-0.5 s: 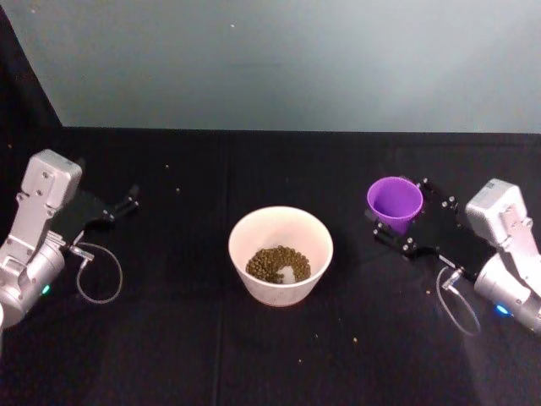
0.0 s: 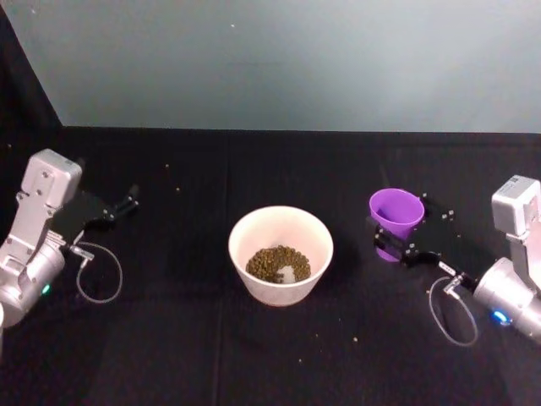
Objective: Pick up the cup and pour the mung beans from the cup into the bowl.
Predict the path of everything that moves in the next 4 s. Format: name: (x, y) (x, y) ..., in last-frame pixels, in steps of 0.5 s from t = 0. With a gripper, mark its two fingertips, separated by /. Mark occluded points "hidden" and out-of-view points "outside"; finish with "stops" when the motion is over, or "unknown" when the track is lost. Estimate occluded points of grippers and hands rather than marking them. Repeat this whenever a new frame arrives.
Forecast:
purple plastic cup: (395, 223) (388, 228) (380, 232) (379, 233) (378, 234) (380, 235) stops
robot's right gripper: (370, 219)/(399, 193) (360, 225)/(388, 203) (356, 224)/(384, 202) (353, 229)/(390, 200) (358, 218)/(398, 188) (416, 172)/(472, 151) (459, 168)/(522, 158) (457, 176)/(518, 167) (458, 176)/(519, 167)

